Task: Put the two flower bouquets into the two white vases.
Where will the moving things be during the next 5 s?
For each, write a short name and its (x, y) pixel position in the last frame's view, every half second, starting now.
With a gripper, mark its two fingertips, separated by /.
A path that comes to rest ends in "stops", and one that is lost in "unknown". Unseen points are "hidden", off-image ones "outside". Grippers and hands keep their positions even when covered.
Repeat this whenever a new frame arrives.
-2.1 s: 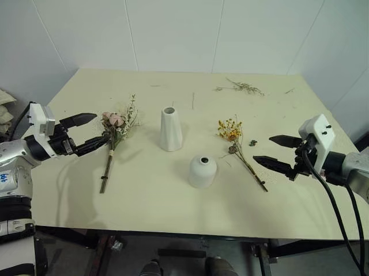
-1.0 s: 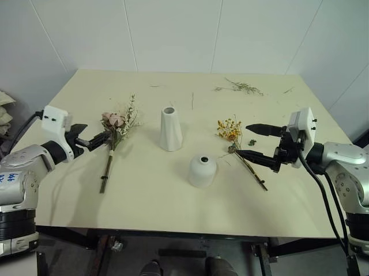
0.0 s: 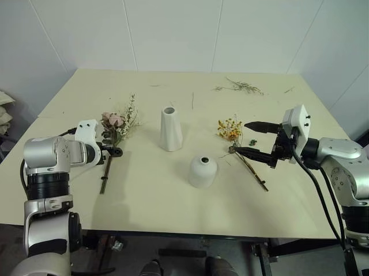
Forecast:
pink and white flower bouquet: (116, 135) (116, 132) (114, 102) (110, 27) (147, 9) (160, 14) (164, 27) (167, 34) (166, 40) (168, 42) (171, 41)
left gripper: (107, 142)/(122, 152) (109, 145)/(117, 150) (111, 123)/(116, 125) (110, 56)/(117, 57) (149, 26)/(156, 28) (162, 34)/(169, 36) (166, 54)/(173, 55) (169, 61)/(175, 63) (168, 69)/(174, 70) (170, 69)/(176, 71) (172, 70)/(178, 71)
right gripper: (244, 125)/(234, 149) (248, 128)/(237, 151) (251, 130)/(239, 153) (257, 131)/(243, 155) (277, 124)/(263, 149) (292, 111)/(277, 138) (291, 117)/(277, 143) (292, 119)/(276, 144) (289, 122)/(273, 147) (285, 123)/(269, 148) (285, 122)/(268, 147)

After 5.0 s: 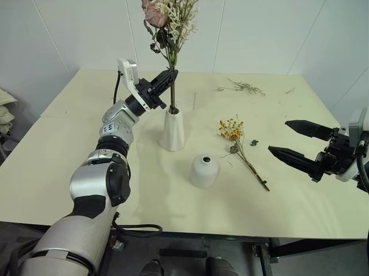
pink and white flower bouquet: (171, 41) (176, 46) (176, 51) (174, 66) (167, 68) (160, 71) (153, 71) stops
yellow flower bouquet: (238, 147) (238, 147) (238, 147) (238, 147) (238, 147) (238, 147) (232, 145) (235, 145) (237, 139) (239, 106) (229, 55)
left gripper: (172, 70)/(178, 71) (175, 74)/(181, 76) (174, 78)/(180, 80) (159, 87)/(167, 95) (135, 97)/(143, 112) (112, 108)/(119, 129) (97, 130)/(97, 155) (85, 134)/(83, 164) (88, 132)/(85, 162) (102, 125)/(98, 152) (115, 120)/(112, 144)
right gripper: (285, 122)/(268, 147) (284, 123)/(267, 148) (282, 124)/(265, 148) (278, 129)/(262, 151) (272, 137)/(257, 156) (266, 144)/(252, 162) (253, 147)/(239, 159) (249, 153)/(237, 163) (248, 154)/(244, 158) (242, 131)/(238, 134) (216, 100)/(211, 103)

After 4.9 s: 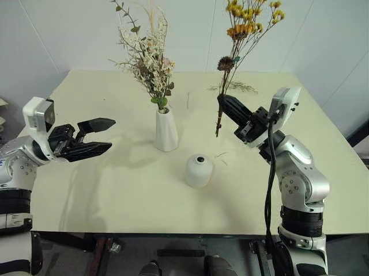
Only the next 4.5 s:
yellow flower bouquet: (237, 52) (196, 70) (195, 69) (201, 75) (201, 89) (200, 104) (199, 109) (202, 116) (206, 121) (207, 121)
left gripper: (116, 121)/(112, 144) (114, 117)/(112, 142) (104, 113)/(104, 140) (103, 116)/(104, 144) (105, 117)/(105, 145) (108, 120)/(108, 147) (111, 121)/(111, 148) (114, 120)/(115, 147) (116, 121)/(118, 147) (116, 122)/(119, 147)
right gripper: (222, 94)/(217, 97) (190, 125)/(186, 128) (190, 122)/(186, 126) (197, 124)/(193, 127) (198, 133)/(194, 136) (199, 142)/(195, 145) (199, 145)/(195, 148) (203, 146)/(196, 155) (228, 143)/(216, 164) (258, 142)/(247, 167)

